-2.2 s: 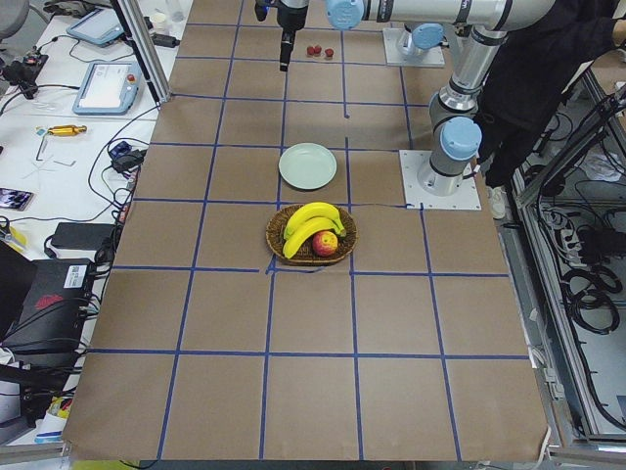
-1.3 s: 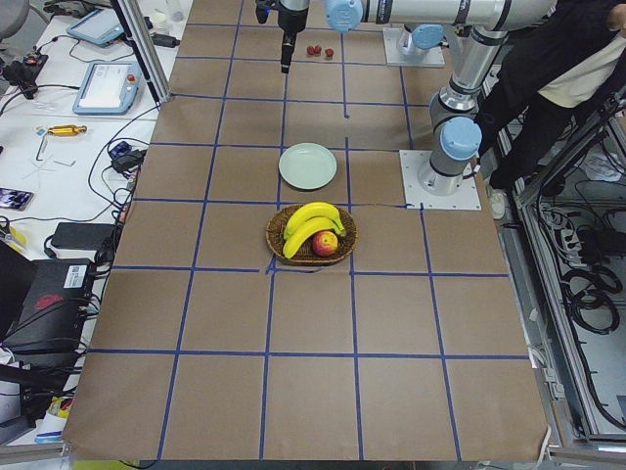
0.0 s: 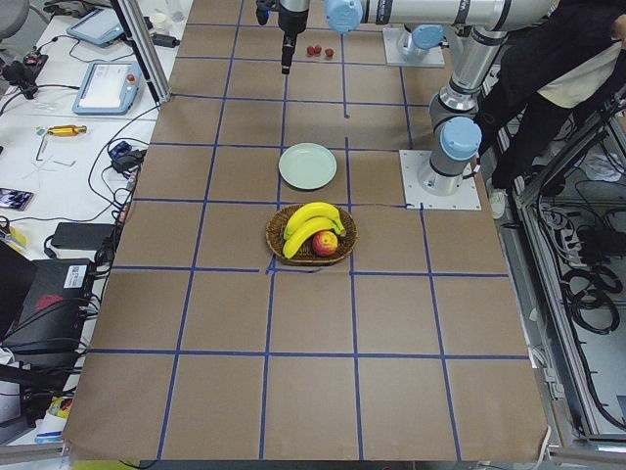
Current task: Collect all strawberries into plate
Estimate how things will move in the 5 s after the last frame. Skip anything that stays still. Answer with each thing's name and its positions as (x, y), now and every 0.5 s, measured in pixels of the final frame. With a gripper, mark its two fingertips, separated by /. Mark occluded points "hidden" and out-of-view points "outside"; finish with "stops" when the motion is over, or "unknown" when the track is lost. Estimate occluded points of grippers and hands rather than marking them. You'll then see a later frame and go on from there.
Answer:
red strawberry: (329, 53) (329, 53) (329, 53) (329, 53) (329, 53) (326, 51) (322, 51) (309, 66) (306, 82) (302, 98) (300, 105)
robot's right gripper: outside (304, 13)/outside (318, 45)/(322, 32) (327, 59)/(332, 46) (328, 61)/(334, 49) (330, 59)/(332, 55) (321, 56)/(323, 52) (309, 73)/(310, 68) (303, 88)/(304, 83) (301, 104)/(302, 99) (301, 109)/(303, 101)

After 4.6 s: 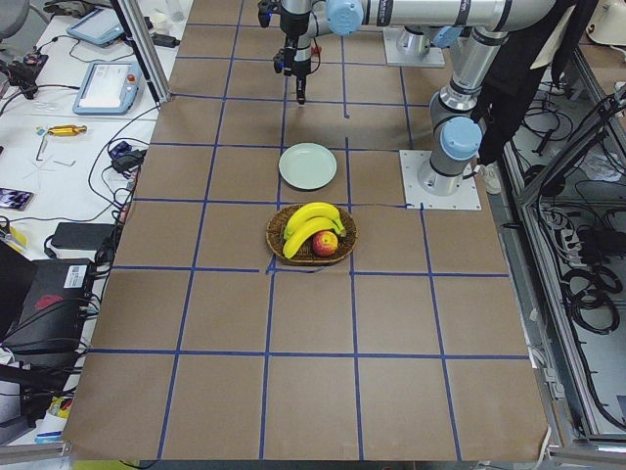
red strawberry: hidden hidden (310, 50) (310, 50) (310, 50) (310, 50) (308, 51) (306, 51) (303, 52) (306, 72) (309, 93)
robot's right gripper: (301, 106)/(302, 101) (301, 109)/(303, 99) (295, 90)/(298, 76) (292, 54)/(293, 41) (302, 50)/(302, 37) (313, 58)/(312, 46) (313, 60)/(313, 50) (313, 60)/(312, 54) (305, 58)/(305, 53) (300, 74)/(301, 69) (308, 99)/(310, 94)

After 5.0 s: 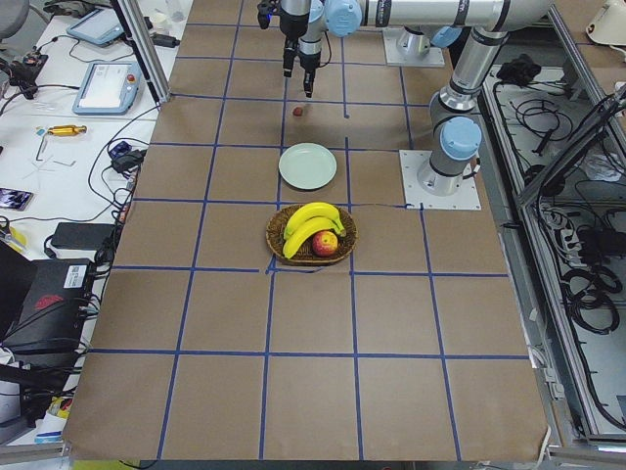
red strawberry: (309, 94) (313, 98) (316, 103) (320, 107) stops
red strawberry: hidden hidden hidden (317, 49) (317, 49) (317, 49) (316, 50) (316, 51) (312, 63) (307, 80) (305, 96)
robot's right gripper: (308, 100)/(310, 95) (317, 112)/(319, 107) (316, 112)/(320, 99) (307, 86)/(309, 72) (310, 60)/(309, 46) (319, 53)/(316, 41) (321, 58)/(318, 47) (318, 59)/(317, 54) (305, 60)/(305, 56) (296, 80)/(297, 76) (300, 103)/(302, 99)

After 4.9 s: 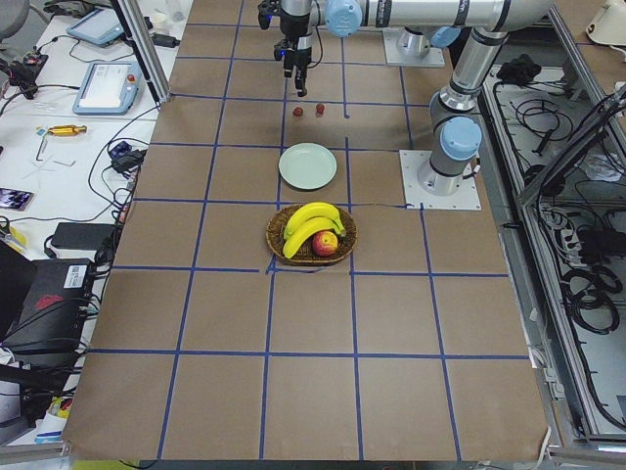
red strawberry: (303, 92) (312, 110) (316, 119) (316, 122) stops
robot's left gripper: (288, 78)/(291, 59) (288, 78)/(291, 59) (289, 77)/(292, 58) (289, 77)/(293, 58) (291, 80)/(295, 62) (299, 86)/(304, 68) (309, 100)/(312, 82) (310, 117)/(312, 100) (309, 125)/(311, 110) (310, 130)/(312, 116) (317, 131)/(318, 122)
robot's right gripper: (300, 99)/(301, 95) (307, 117)/(309, 113) (313, 128)/(315, 121) (307, 115)/(310, 102) (299, 61)/(304, 48) (294, 8)/outside outside stops

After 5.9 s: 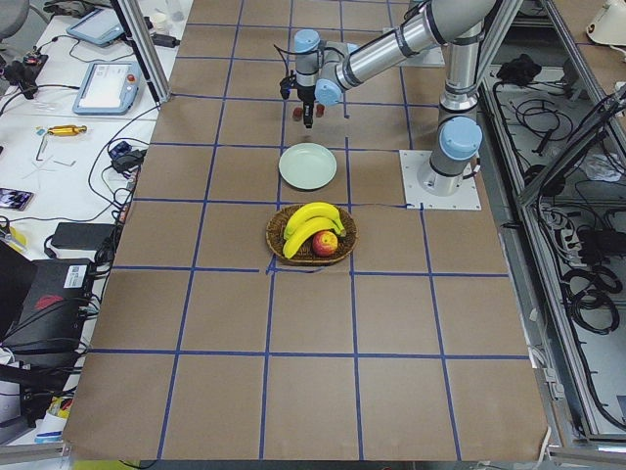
red strawberry: (297, 112) hidden hidden hidden hidden (297, 112) (297, 112) (298, 114) (300, 118) (310, 143) (319, 155)
red strawberry: (309, 122) (308, 147) (317, 155) (322, 158) stops
robot's left gripper: (309, 130)/(310, 124) (307, 153)/(308, 147) (312, 163)/(313, 155) (300, 147)/(302, 131) (296, 124)/(295, 108) (295, 119)/(293, 105) (298, 120)/(296, 109) (296, 116)/(296, 110) (298, 124)/(298, 118) (308, 149)/(310, 144) (310, 166)/(312, 159)

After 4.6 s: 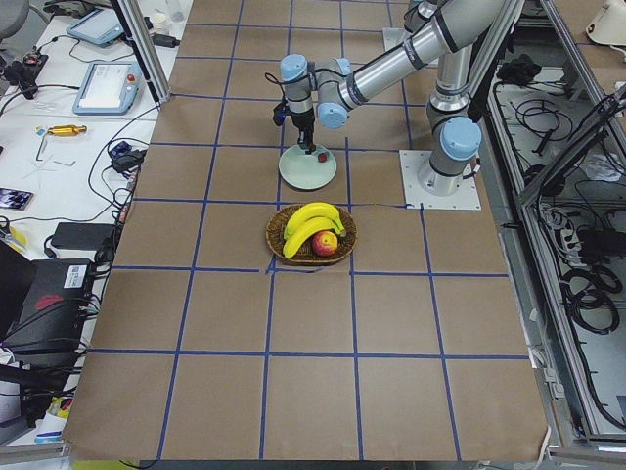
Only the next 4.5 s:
red strawberry: (312, 148) (321, 157) (327, 163) stops
red strawberry: hidden hidden hidden (320, 108) (320, 108) (320, 108) (320, 108) (317, 113) (312, 122) (308, 128)
robot's left gripper: (309, 154)/(311, 148) (310, 166)/(312, 158) (302, 153)/(307, 137) (308, 126)/(309, 111) (316, 113)/(314, 98) (320, 117)/(317, 103) (320, 116)/(319, 109) (318, 113)/(317, 108) (310, 121)/(309, 115) (308, 147)/(309, 140)

